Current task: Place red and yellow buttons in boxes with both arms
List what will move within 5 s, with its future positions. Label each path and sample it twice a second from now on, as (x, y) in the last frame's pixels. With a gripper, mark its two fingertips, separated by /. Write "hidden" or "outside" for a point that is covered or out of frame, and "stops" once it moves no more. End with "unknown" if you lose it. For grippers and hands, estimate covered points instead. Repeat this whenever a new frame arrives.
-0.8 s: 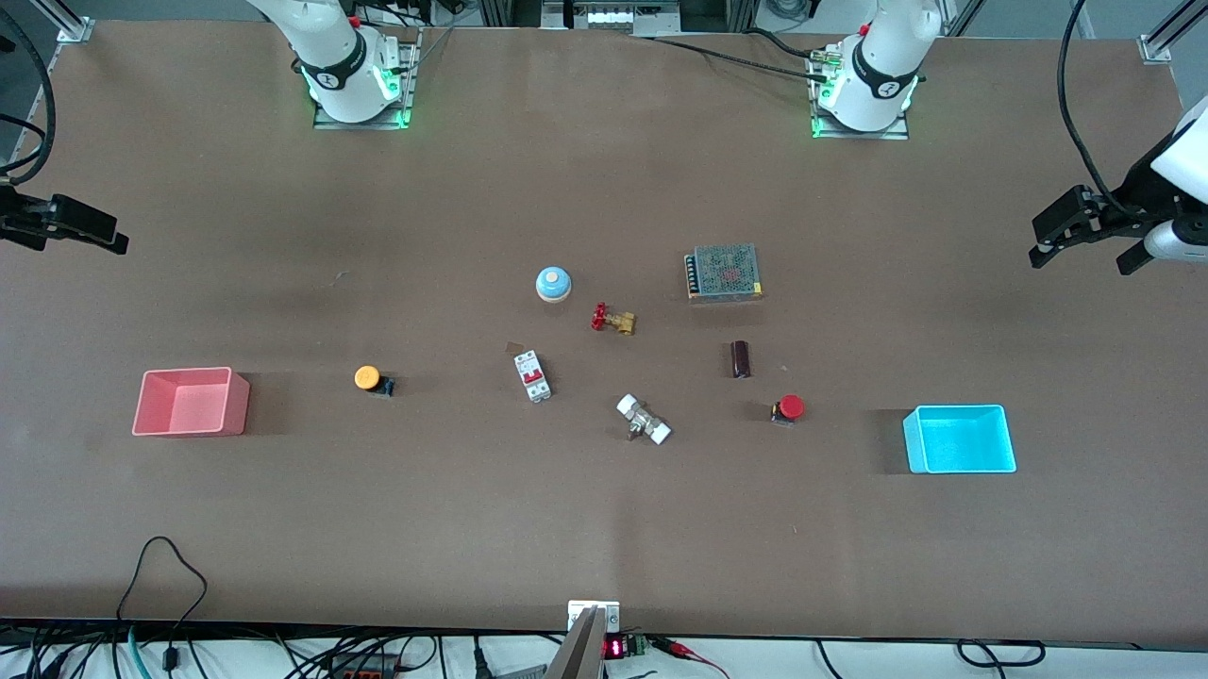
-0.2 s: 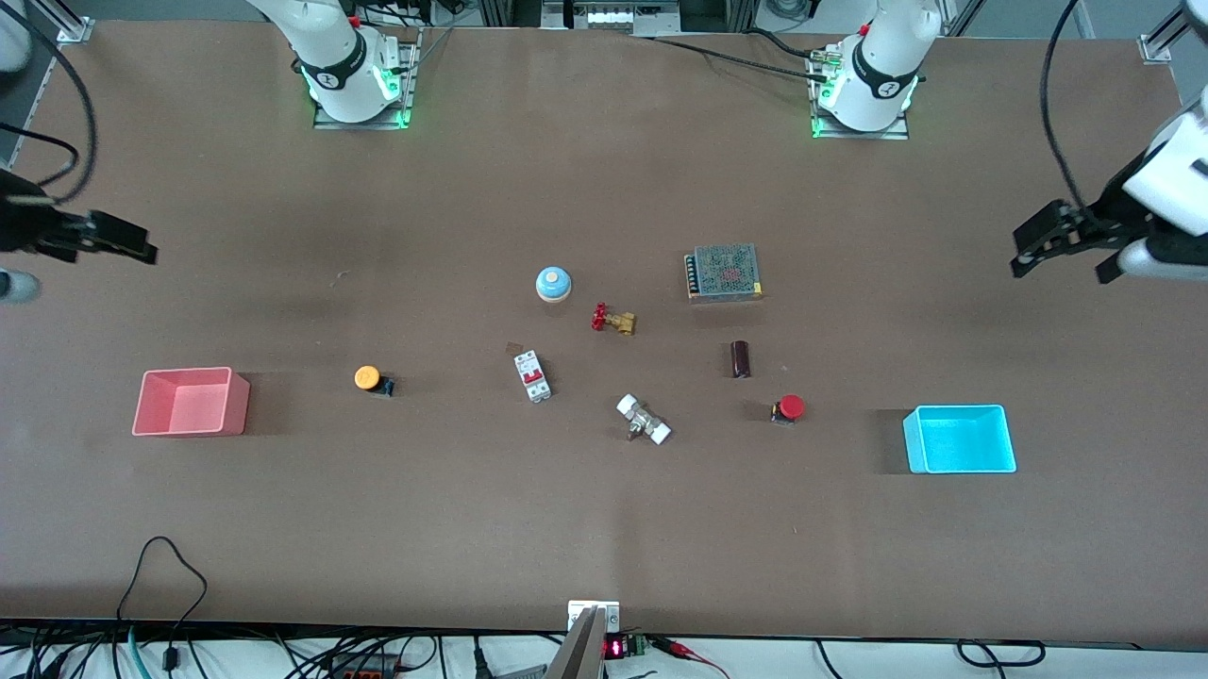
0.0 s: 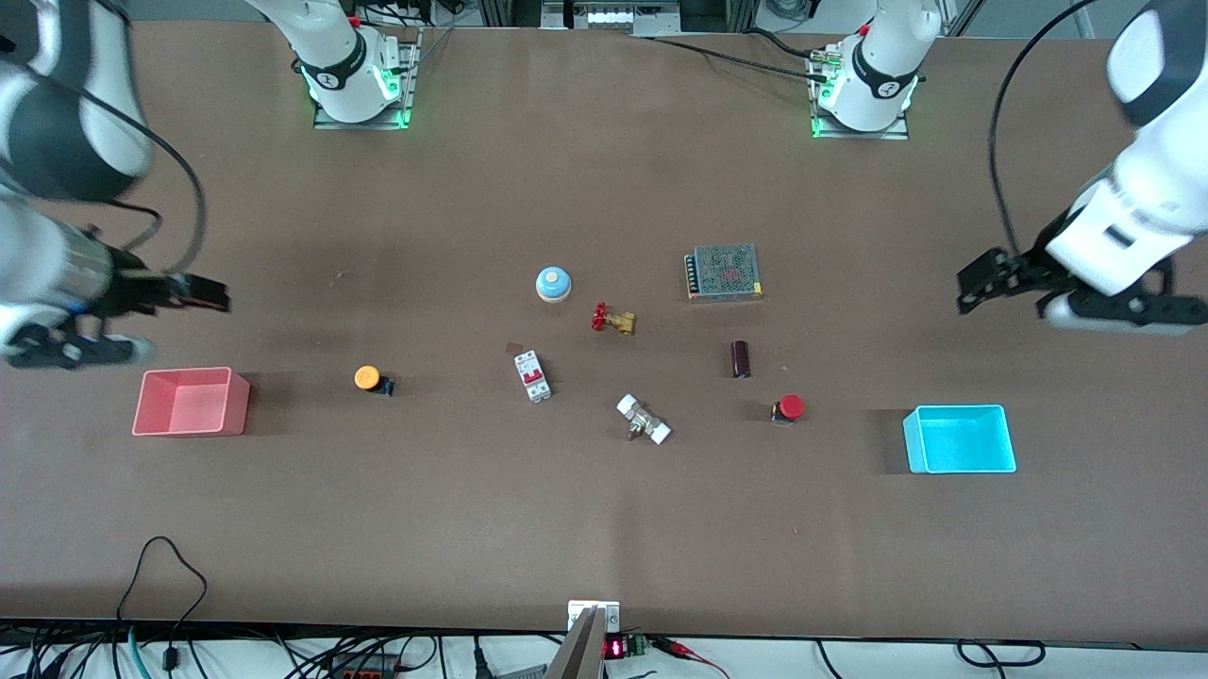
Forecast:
yellow button: (374, 381) (374, 381) (374, 381) (374, 381) (374, 381) (374, 381) (370, 387) (251, 406) (165, 394) (161, 391) (178, 392)
red button: (787, 407) (787, 407) (787, 407) (787, 407) (787, 407) (787, 407) (788, 408) (841, 425) (944, 428) (977, 427) (964, 429)
robot's left gripper: (966, 305)/(1040, 310) (875, 370)/(938, 371) (784, 414)/(838, 410) (765, 417)/(816, 413) (768, 413)/(813, 409) (770, 412)/(803, 408) (775, 411)/(797, 409) (826, 429)/(848, 425) (932, 431)/(957, 429) (980, 425)/(1004, 424) (946, 431)/(968, 430)
robot's right gripper: (152, 305)/(219, 302) (270, 358)/(329, 354) (317, 362)/(371, 359) (330, 370)/(381, 369) (336, 374)/(386, 372) (355, 372)/(388, 372) (362, 376)/(383, 376) (251, 400)/(276, 402) (140, 383)/(167, 383) (161, 382)/(186, 381) (174, 381)/(198, 380)

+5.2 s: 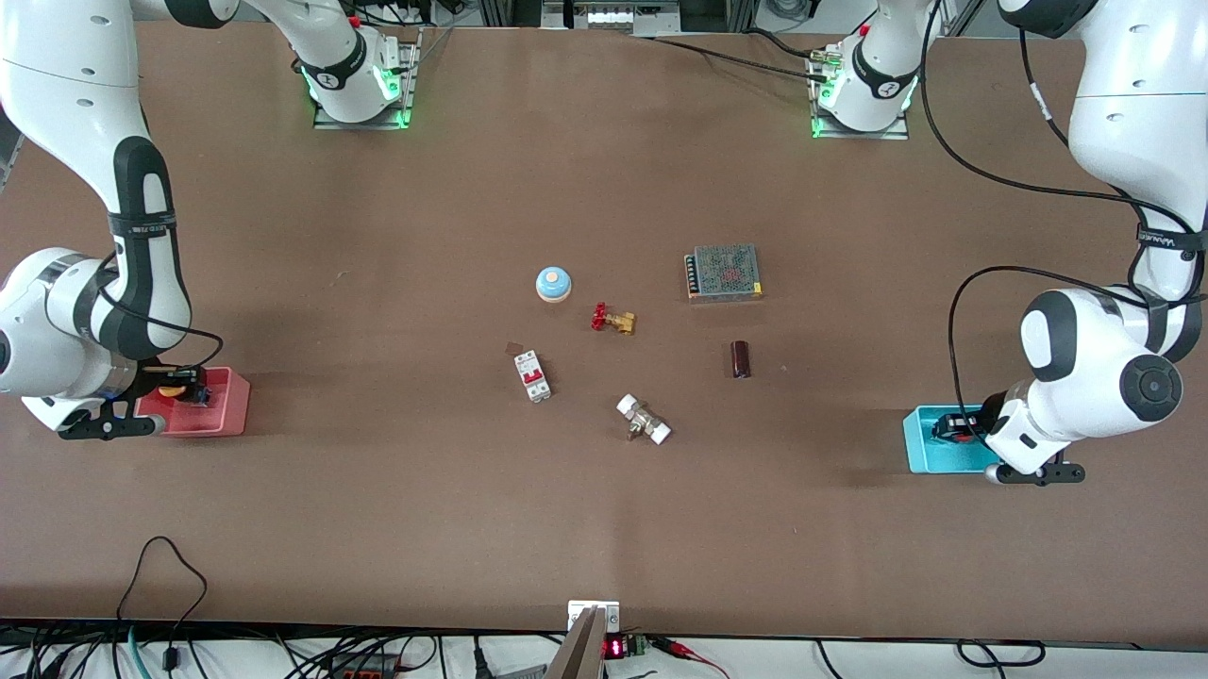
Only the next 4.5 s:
robot's left gripper: (943, 432)/(965, 432) (941, 440)/(988, 438) (975, 448)/(1031, 448) (1020, 408)/(1090, 409) (1060, 353)/(1140, 353) (1066, 280)/(1156, 283) (1061, 279)/(1151, 283) (1067, 276)/(1157, 278) (1063, 267)/(1150, 270) (1065, 266)/(1153, 268)
robot's right gripper: (178, 381)/(201, 380) (185, 391)/(208, 390) (188, 395)/(213, 394) (166, 401)/(219, 398) (155, 390)/(213, 381) (233, 374)/(291, 367) (215, 344)/(279, 337) (149, 316)/(214, 312) (86, 276)/(160, 273) (90, 254)/(163, 254)

